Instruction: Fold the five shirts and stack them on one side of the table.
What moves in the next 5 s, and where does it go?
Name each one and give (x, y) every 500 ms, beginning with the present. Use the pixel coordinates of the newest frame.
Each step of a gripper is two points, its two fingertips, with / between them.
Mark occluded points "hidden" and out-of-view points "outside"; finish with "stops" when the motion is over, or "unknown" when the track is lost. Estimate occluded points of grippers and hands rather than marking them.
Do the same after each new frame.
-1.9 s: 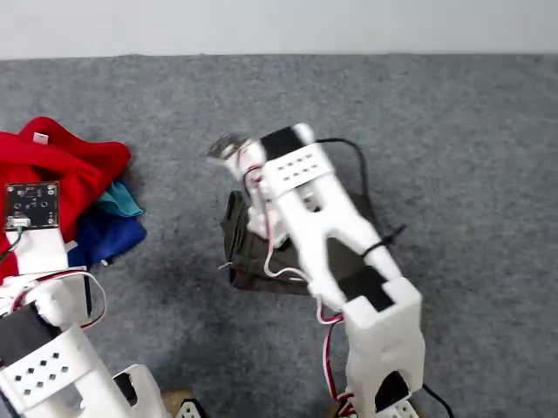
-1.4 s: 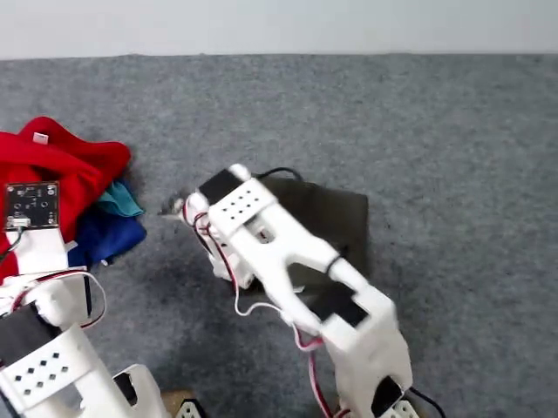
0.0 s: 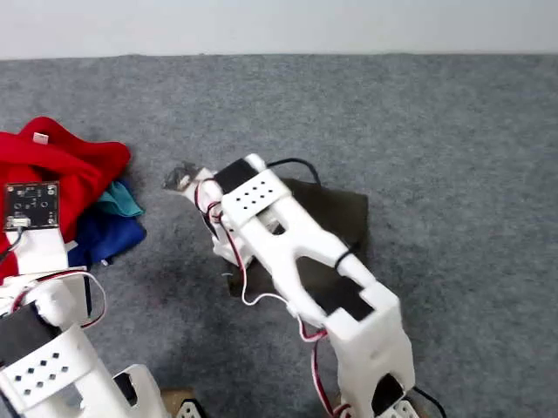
right gripper: (243, 266)/(254, 252) (246, 231)/(256, 220) (248, 197)/(259, 188) (244, 203)/(258, 186) (251, 195)/(265, 180) (242, 196)/(252, 184) (273, 199)/(288, 185) (329, 252)/(345, 236) (349, 288)/(366, 271) (342, 272)/(364, 261) (335, 273)/(354, 263)

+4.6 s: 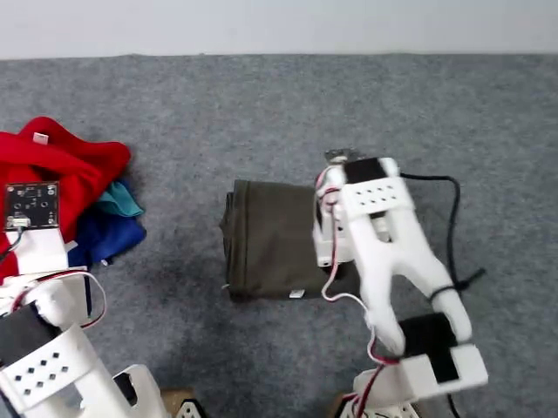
dark olive folded shirt: (295, 241) (296, 243) (303, 247) (324, 242) (336, 233) (336, 228) (336, 224) (336, 224) (337, 222) (404, 231) (480, 243)
right gripper: (340, 268)/(364, 258) (333, 274)/(352, 265) (340, 275)/(354, 268) (378, 256)/(388, 248) (393, 237)/(405, 231) (383, 226)/(401, 225) (369, 218)/(393, 224) (353, 226)/(378, 241) (359, 227)/(373, 237) (427, 232)/(439, 240) (501, 247)/(513, 254)

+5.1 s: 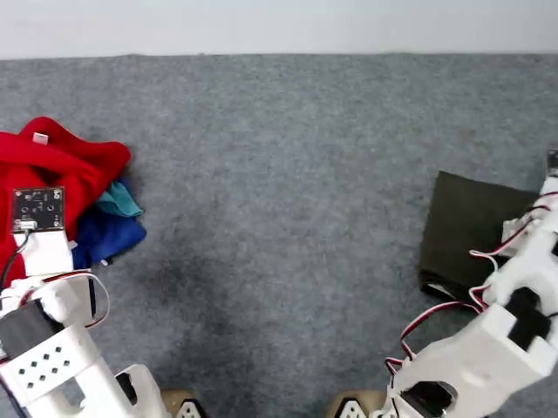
red T-shirt: (44, 190) (44, 190) (44, 190) (44, 190) (44, 190) (44, 190) (44, 190) (44, 190) (44, 190) (44, 190) (58, 188)
left gripper: (80, 270)/(70, 270) (80, 270)/(70, 270) (80, 270)/(70, 270) (80, 270)/(70, 270) (80, 270)/(70, 270) (80, 270)/(70, 270) (80, 270)/(70, 270) (89, 266)/(78, 265) (99, 250)/(87, 249) (88, 211)/(65, 208) (93, 191)/(70, 188)
right gripper: (509, 251)/(521, 258) (505, 252)/(519, 259) (501, 252)/(517, 259) (493, 256)/(510, 262) (470, 262)/(487, 269) (460, 261)/(476, 267) (466, 252)/(481, 257) (466, 248)/(482, 253) (458, 261)/(473, 266) (450, 277)/(466, 282) (448, 282)/(463, 288)

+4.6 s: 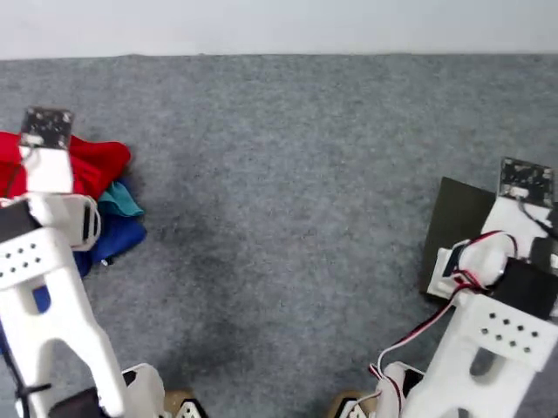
red T-shirt: (44, 190) (63, 187) (83, 184) (103, 181) (213, 207) (262, 222) (265, 223) (265, 223) (270, 225) (282, 232) (282, 232)
left gripper: (84, 199)/(56, 195) (96, 188)/(75, 185) (109, 178)/(94, 175) (122, 167)/(113, 165) (232, 213)/(224, 207) (248, 222)/(227, 206) (107, 190)/(84, 184) (13, 218)/(0, 218) outside outside outside
right gripper: (448, 281)/(464, 286) (448, 283)/(463, 288) (447, 284)/(463, 289) (446, 286)/(462, 291) (446, 286)/(462, 291) (436, 281)/(452, 285) (369, 258)/(388, 253) (270, 242)/(288, 226) (297, 268)/(311, 250) (343, 280)/(356, 261) (257, 260)/(271, 238)

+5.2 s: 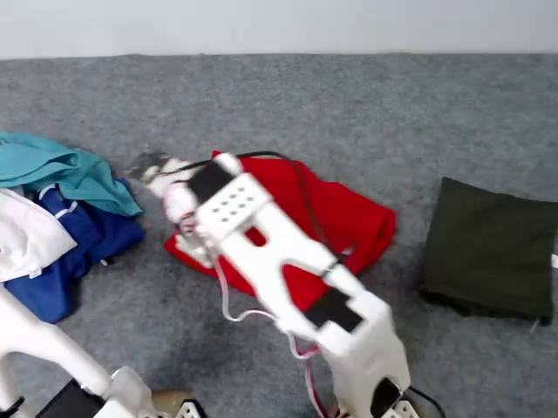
red T-shirt: (282, 232) (282, 232) (282, 232) (282, 229) (287, 230) (305, 236) (325, 245) (336, 253) stops
left gripper: outside outside outside outside outside outside (97, 229)/(72, 222) (176, 235)/(152, 220) (203, 234)/(181, 213) (224, 232)/(204, 207) (223, 222)/(213, 211)
right gripper: (204, 266)/(215, 240) (169, 265)/(180, 239) (176, 257)/(183, 244) (180, 239)/(186, 230) (202, 239)/(208, 230) (286, 273)/(293, 264) (375, 298)/(382, 290) (419, 299)/(426, 291) stops

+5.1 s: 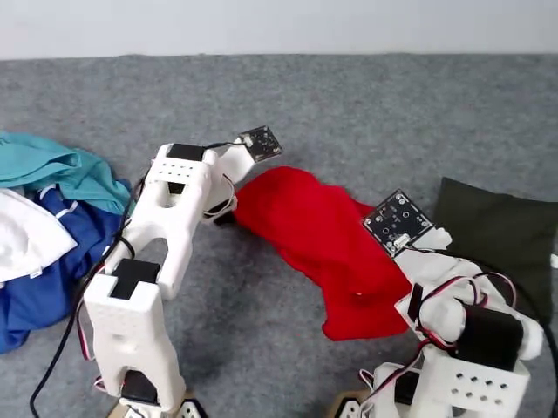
red T-shirt: (337, 253) (338, 249) (334, 205) (328, 186) (337, 206) (340, 231) (303, 236) (287, 220) (288, 211) (294, 206) (298, 202)
left gripper: (223, 219)/(215, 212) (227, 183)/(220, 176) (169, 142)/(160, 137) (109, 125)/(98, 113) (61, 153)/(50, 131) (48, 185)/(35, 160) (77, 176)/(66, 155) (137, 141)/(131, 130) (163, 121)/(155, 114) (170, 117)/(162, 110) (176, 113)/(168, 106)
right gripper: (419, 299)/(426, 291) (427, 272)/(435, 264) (465, 175)/(478, 165) (499, 91)/(516, 76) (533, 77)/(543, 49) (543, 108)/(551, 76) (475, 96)/(490, 75) (398, 83)/(407, 70) (391, 73)/(399, 60) (397, 77)/(405, 64) (403, 80)/(411, 67)

